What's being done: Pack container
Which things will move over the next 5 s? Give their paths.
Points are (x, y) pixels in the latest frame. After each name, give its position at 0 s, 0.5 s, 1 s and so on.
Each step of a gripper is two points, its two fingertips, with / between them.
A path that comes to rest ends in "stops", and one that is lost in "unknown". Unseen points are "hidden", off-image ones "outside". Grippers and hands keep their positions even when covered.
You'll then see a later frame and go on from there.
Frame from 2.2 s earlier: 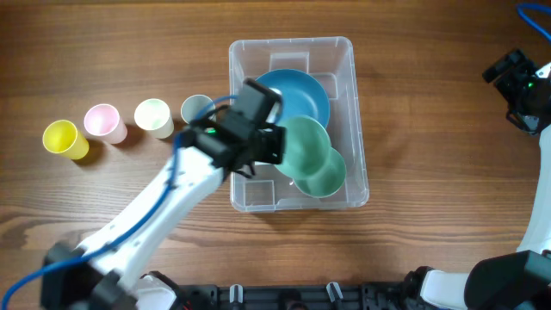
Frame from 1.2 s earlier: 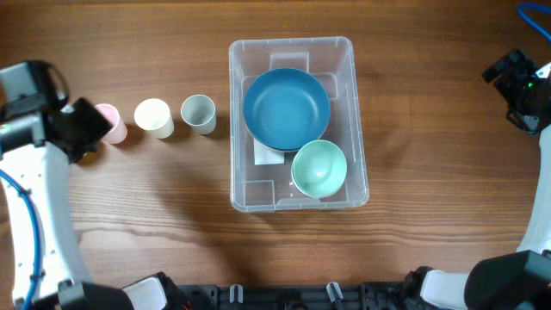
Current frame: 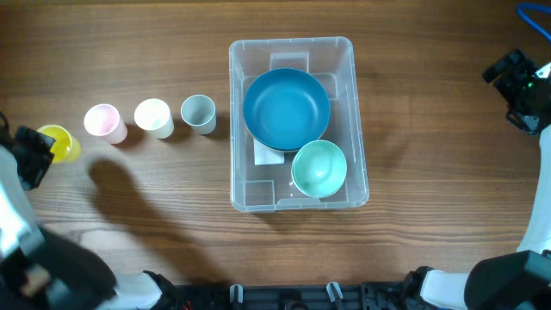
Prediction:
yellow cup: (59, 144) (164, 155) (270, 166) stops
pink cup: (106, 123) (106, 123) (106, 123) (106, 123) (106, 123) (106, 123) (106, 123) (107, 122) (109, 121) (170, 136) (246, 154)
robot's left gripper: (48, 160)/(48, 160) (198, 129)/(198, 129) (253, 165)/(253, 165) (246, 156)/(264, 158) (292, 133)/(298, 134) (307, 147)/(311, 148) (185, 96)/(215, 94) (74, 128)/(90, 109) (100, 131)/(100, 131) (134, 108)/(135, 108) (264, 157)/(265, 157)

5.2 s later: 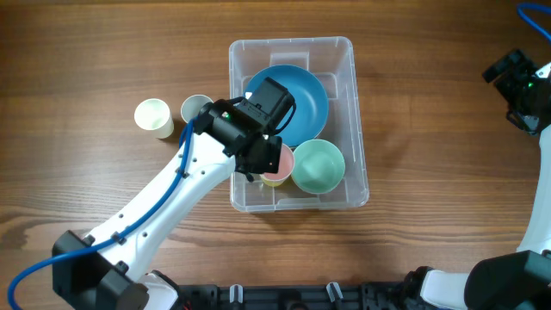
cream cup: (154, 118) (154, 118) (154, 118) (156, 117) (159, 101) (243, 133) (271, 153) stops
grey cup: (199, 115) hidden (199, 115) (199, 115) (199, 115) hidden hidden (199, 115) (201, 115) (214, 114) (232, 120)
robot's left gripper: (260, 160)/(260, 160) (224, 139)/(254, 139) (122, 123)/(143, 110) (138, 124)/(141, 122) (128, 115)/(128, 115) (235, 131)/(235, 131) (242, 143)/(258, 146) (138, 101)/(157, 92) (185, 112)/(193, 108) (185, 114)/(185, 114) (218, 129)/(218, 129)

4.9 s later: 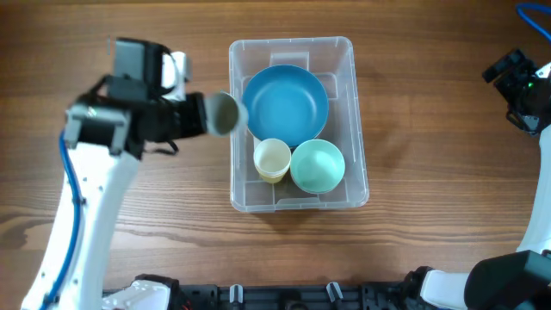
grey cup: (225, 114) (261, 143) (269, 150) stops
robot's left gripper: (206, 118)/(206, 118) (242, 143)/(242, 143) (194, 130)/(241, 127) (149, 150)/(203, 142) (72, 175)/(132, 156) (111, 179)/(156, 161) (108, 199)/(150, 178) (118, 218)/(159, 197) (112, 209)/(153, 187) (116, 187)/(156, 168) (122, 190)/(161, 172)

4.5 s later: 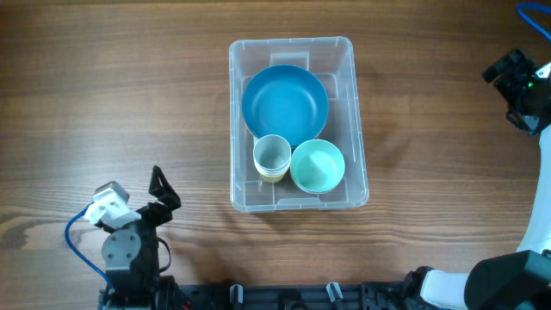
robot's right gripper: (493, 68)/(523, 104) (493, 68)/(523, 104) (493, 68)/(523, 104) (478, 60)/(518, 93) (447, 110)/(501, 122) (426, 163)/(474, 174) (416, 169)/(462, 178) (408, 170)/(454, 175) stops

